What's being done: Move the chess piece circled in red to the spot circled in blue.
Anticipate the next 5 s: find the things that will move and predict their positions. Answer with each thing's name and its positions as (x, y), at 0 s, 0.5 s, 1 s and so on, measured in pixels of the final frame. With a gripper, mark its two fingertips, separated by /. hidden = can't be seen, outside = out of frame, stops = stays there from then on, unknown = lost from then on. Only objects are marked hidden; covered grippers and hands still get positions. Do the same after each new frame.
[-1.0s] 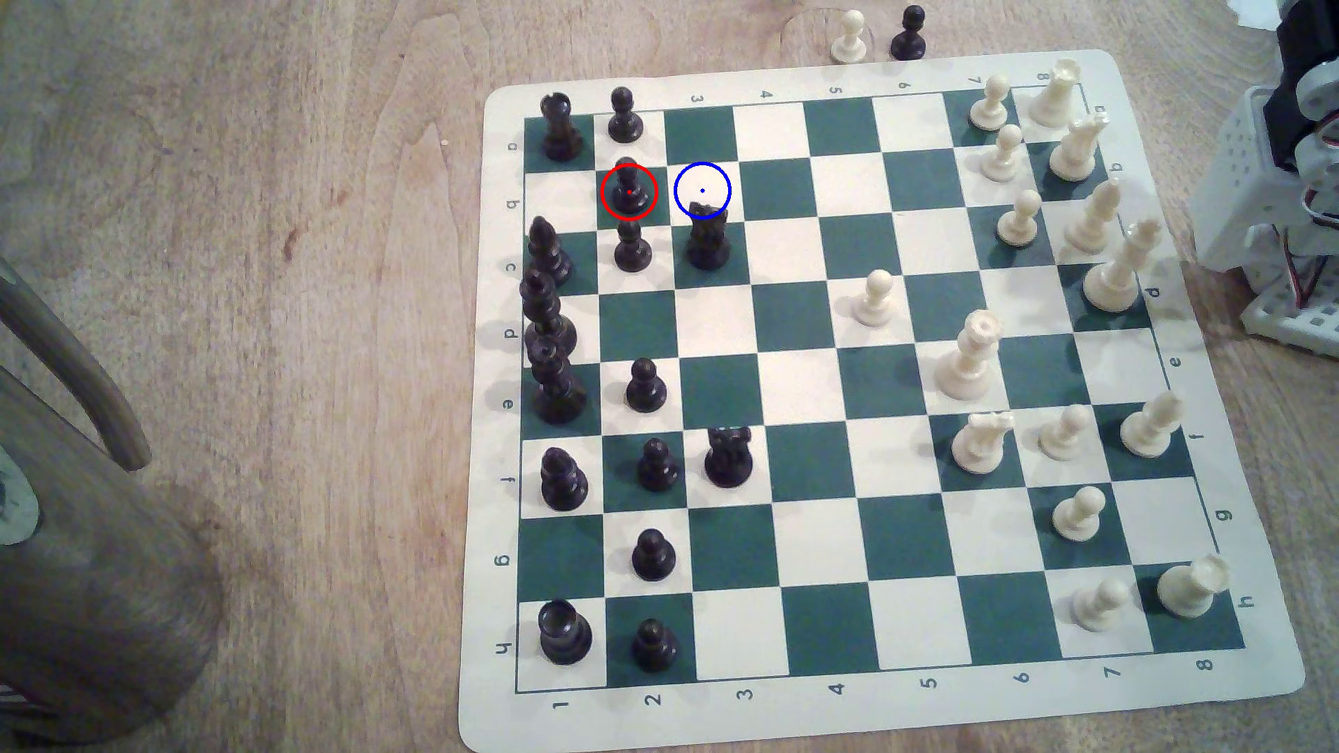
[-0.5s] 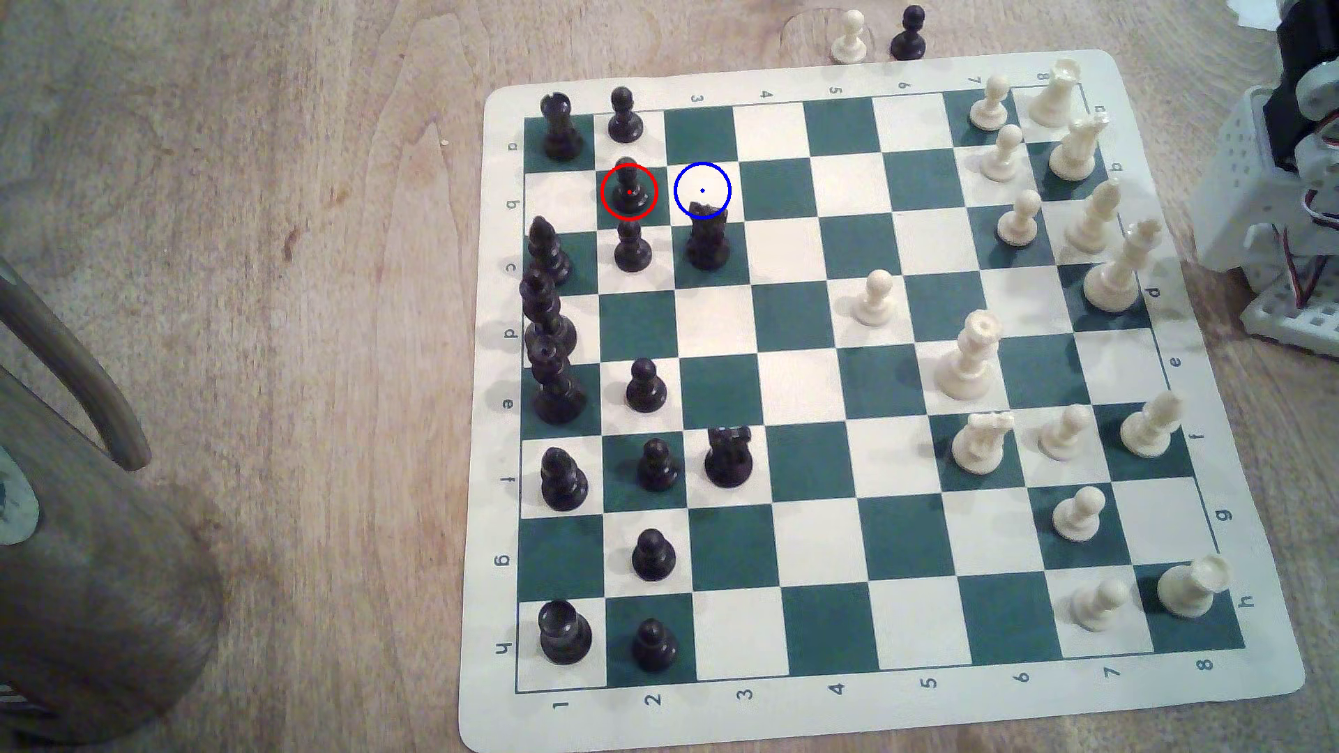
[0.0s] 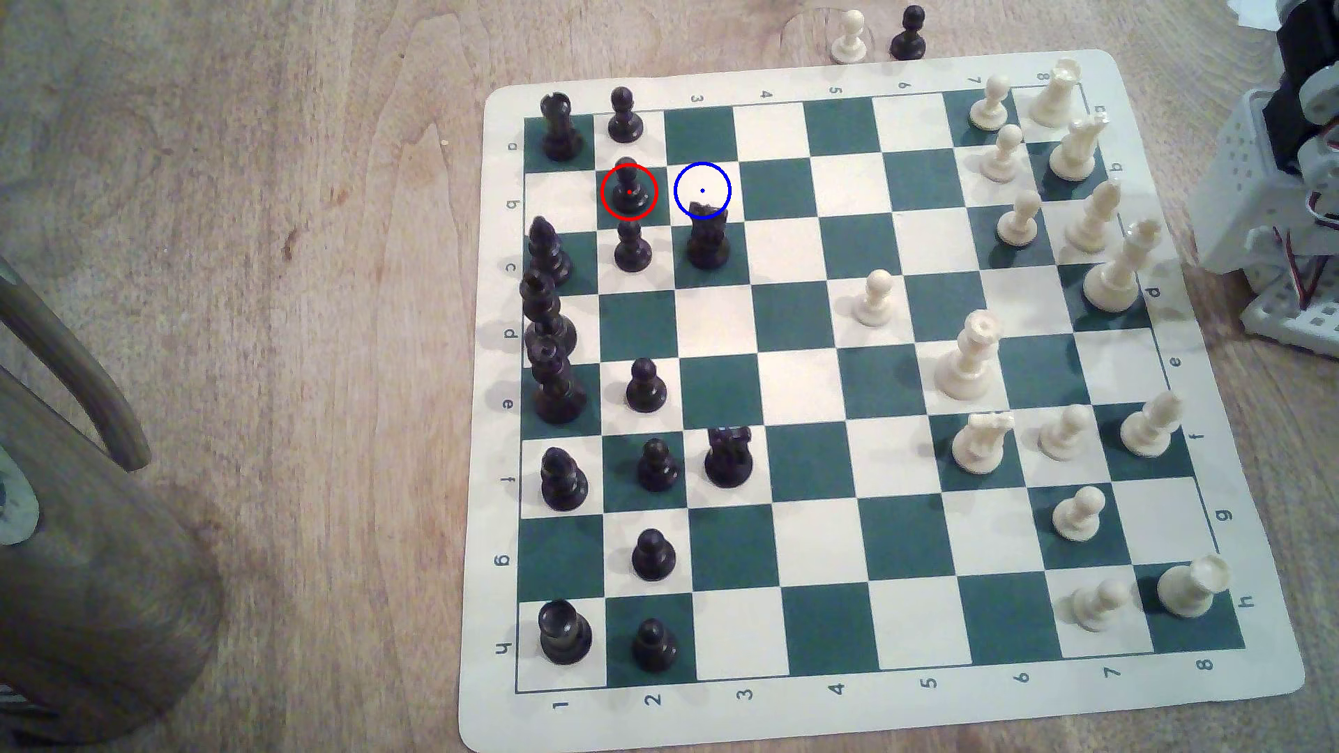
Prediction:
gripper: outside outside (817, 66)/(817, 66) (676, 94)/(675, 96) (636, 105)/(626, 122) (621, 120)/(612, 136) (619, 155)/(610, 172) (623, 163)/(614, 180) (620, 163)/(608, 183) (617, 163)/(612, 172) (620, 161)/(615, 169)

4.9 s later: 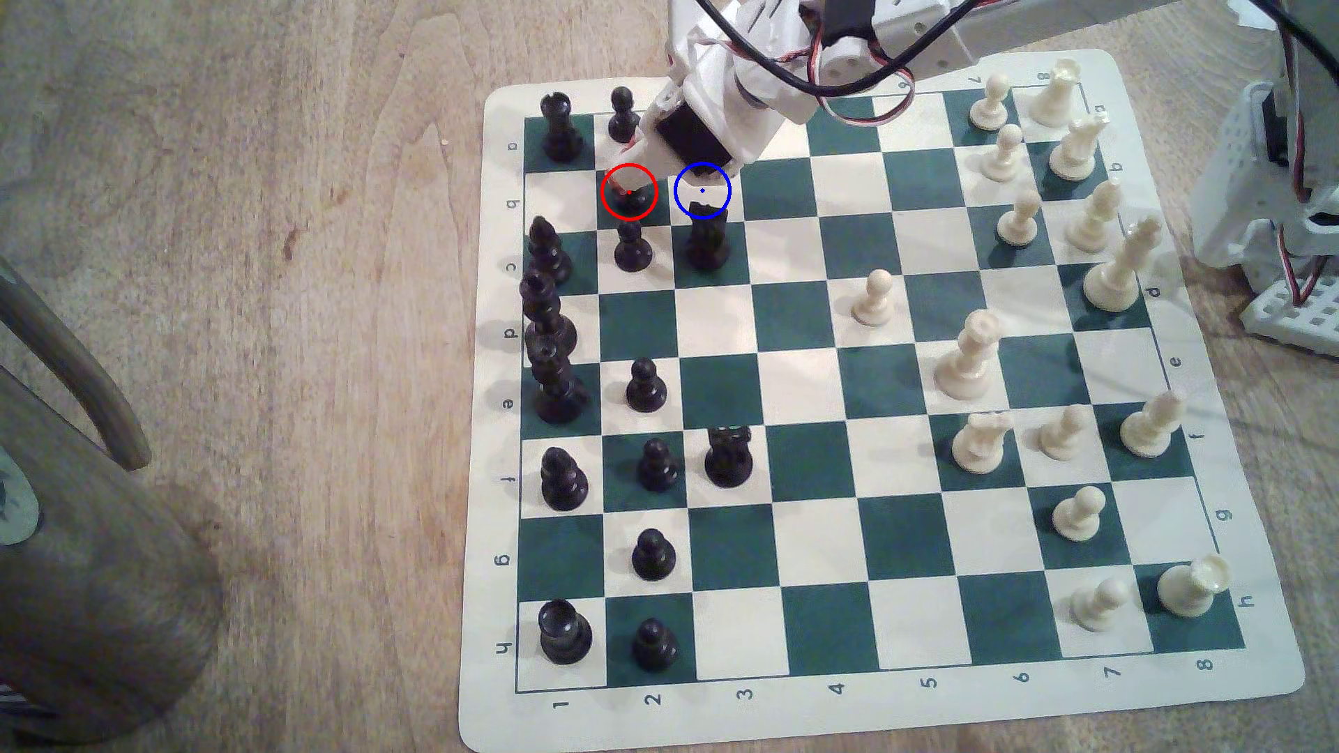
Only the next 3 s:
black chess pawn: (630, 186) (621, 123) (695, 140) (703, 165) (706, 177) stops
gripper: (617, 163)/(613, 170) (613, 96)/(609, 104) (679, 112)/(675, 121) (687, 138)/(684, 146) (696, 154)/(692, 163) (694, 160)/(691, 169) (694, 157)/(681, 189)

